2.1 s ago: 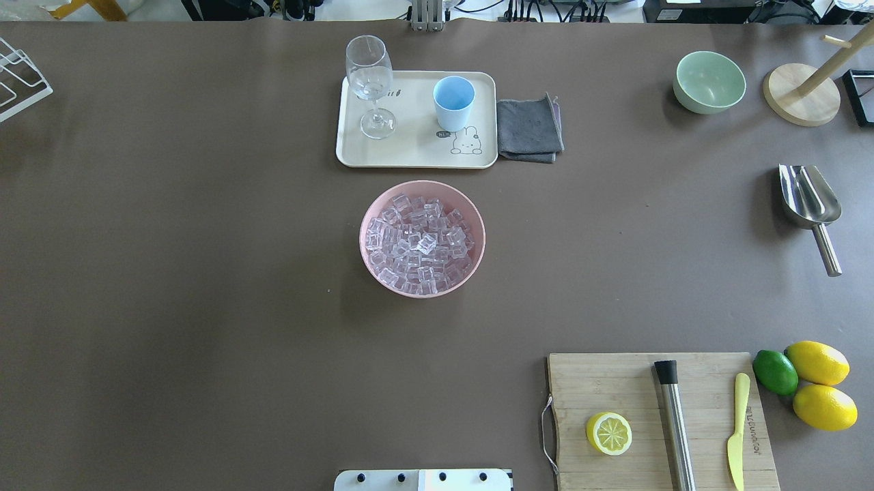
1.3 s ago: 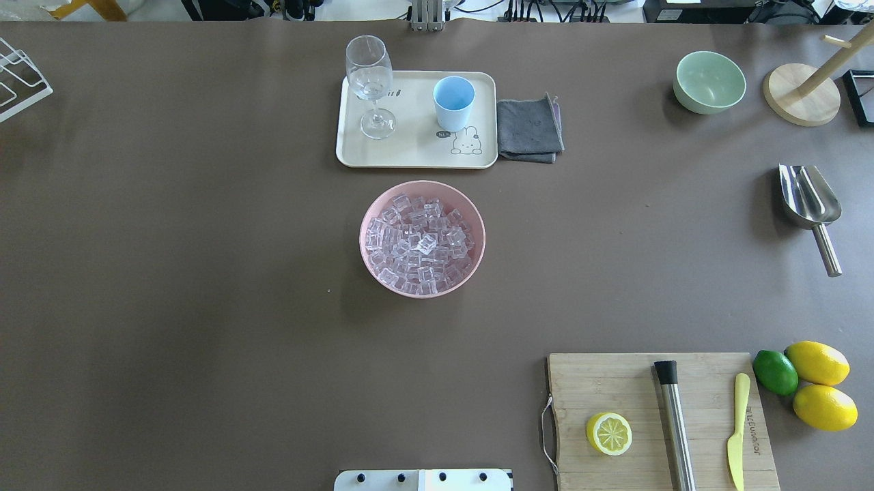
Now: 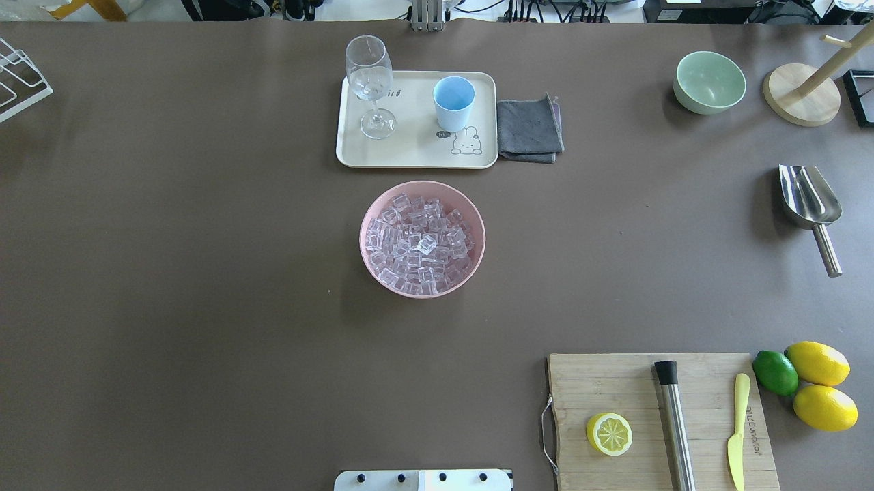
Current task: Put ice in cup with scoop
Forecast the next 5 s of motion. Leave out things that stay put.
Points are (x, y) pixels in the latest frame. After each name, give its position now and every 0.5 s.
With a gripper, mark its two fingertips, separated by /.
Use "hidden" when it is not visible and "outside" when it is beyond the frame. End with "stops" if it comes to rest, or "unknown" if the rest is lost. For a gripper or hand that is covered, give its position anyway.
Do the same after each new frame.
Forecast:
metal ice scoop: (813, 210) (813, 210) (813, 210) (813, 210) (813, 210) (813, 210) (812, 212) (803, 210) (786, 194) (764, 181) (719, 175)
robot's left gripper: outside outside/(30, 167) (112, 174)/(130, 214) (220, 224)/(228, 271) (268, 239)/(270, 286) (298, 248)/(298, 296) (322, 238)/(324, 285) (344, 230)/(347, 277) (356, 225)/(359, 271) stops
robot's right gripper: outside (853, 222)/outside (822, 235)/(873, 242) (810, 252)/(860, 258) (806, 257)/(847, 261) (807, 261)/(835, 263) (817, 267)/(828, 268) (818, 271)/(829, 270) (825, 257)/(834, 252) (829, 235)/(836, 226) (804, 205)/(808, 193)

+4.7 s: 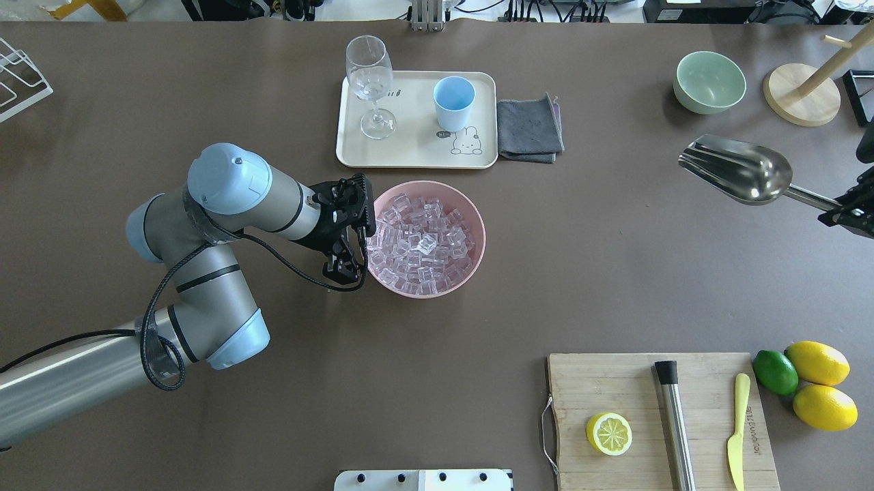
metal ice scoop: (754, 176) (689, 173) (652, 191) (617, 207) (568, 203) (535, 205) (508, 207) (491, 211) (474, 215) (457, 220) (455, 223)
robot's left gripper: (360, 223)/(364, 269) (360, 223)/(363, 270) (358, 223)/(362, 270) (358, 224)/(362, 270) (357, 223)/(361, 270) (357, 223)/(361, 270) (357, 224)/(361, 270) (352, 225)/(355, 271) (350, 225)/(354, 272) (347, 227)/(350, 273) (344, 231)/(347, 278)
robot's right gripper: (824, 222)/(829, 212) (778, 200)/(780, 186) (740, 207)/(741, 193) (712, 220)/(712, 205) (654, 211)/(654, 197) (613, 205)/(613, 191) (579, 200)/(578, 186) (570, 206)/(570, 193) (553, 215)/(552, 202) (545, 215)/(544, 202) (530, 219)/(529, 206)

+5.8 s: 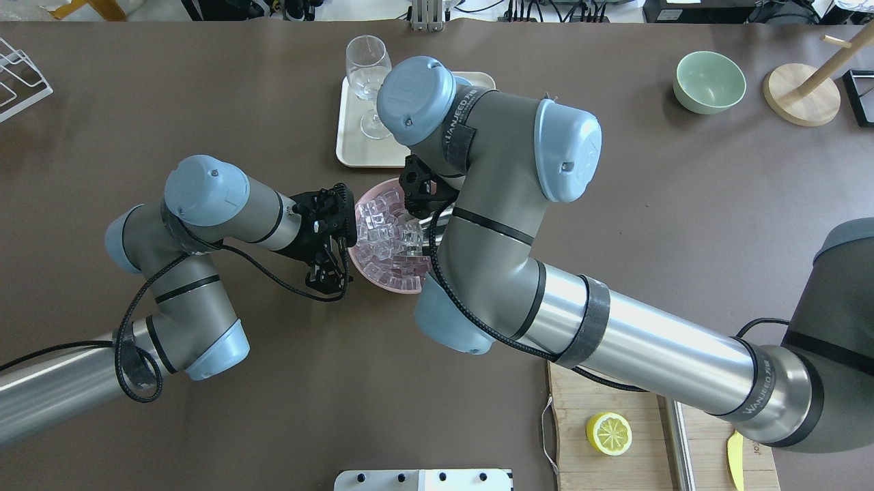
metal ice scoop: (451, 228) (446, 227) (442, 227) (438, 227) (432, 231) (434, 225) (459, 197) (500, 154) (518, 121) (513, 98) (503, 88)
robot's left gripper: (346, 232)/(349, 278) (346, 231)/(349, 278) (346, 232)/(349, 279) (347, 232)/(350, 279) (348, 233)/(351, 280) (348, 234)/(351, 281) (347, 234)/(350, 281) (346, 235)/(349, 281) (343, 233)/(346, 281) (308, 232)/(310, 283) (279, 220)/(277, 274)
robot's right gripper: (520, 222)/(519, 210) (521, 225)/(520, 213) (519, 227)/(518, 215) (513, 231)/(512, 220) (508, 243)/(507, 232) (510, 239)/(509, 228) (535, 221)/(535, 210) (575, 196)/(579, 186) (578, 171)/(584, 163) (567, 151)/(574, 143) (559, 139)/(566, 131)

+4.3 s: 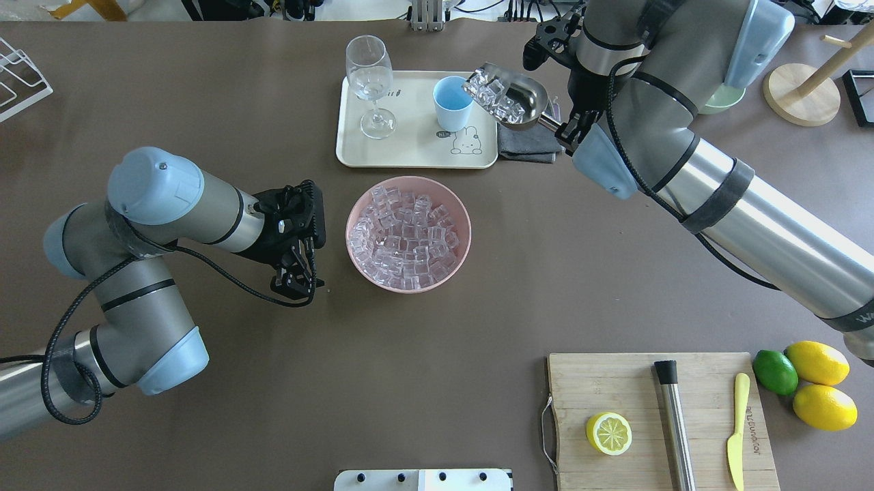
metal ice scoop: (516, 102) (506, 91) (499, 84) (497, 85) (498, 88) hidden hidden hidden hidden hidden hidden
robot's left gripper: (317, 233)/(319, 282) (286, 222)/(285, 275) (269, 219)/(269, 272) (211, 198)/(219, 249) (4, 118)/(35, 160) outside outside outside outside outside outside
robot's right gripper: (571, 157)/(578, 149) (560, 142)/(567, 135) (555, 130)/(562, 122) (562, 126)/(568, 118) (570, 126)/(575, 117) (573, 123)/(579, 114) (578, 120)/(584, 111) (583, 115)/(588, 106) (583, 109)/(588, 99) stops

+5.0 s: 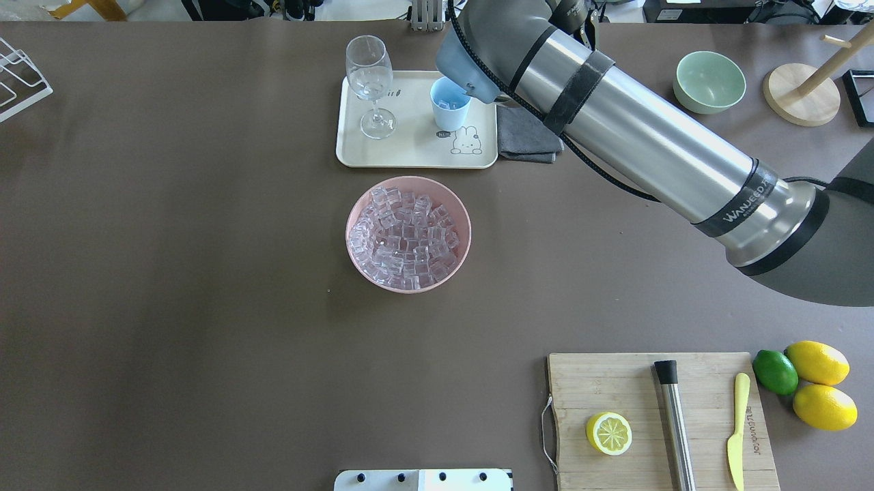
metal ice scoop: hidden hidden (755, 149) (843, 191) (837, 197) (832, 203) (829, 210) (822, 222) stops
robot's right gripper: (584, 103)/(590, 93) (651, 132)/(659, 123) (798, 216)/(810, 212) outside (863, 266)/outside (835, 268)/(846, 268) (834, 276)/(844, 276) (834, 279)/(850, 280) (841, 277)/outside outside outside

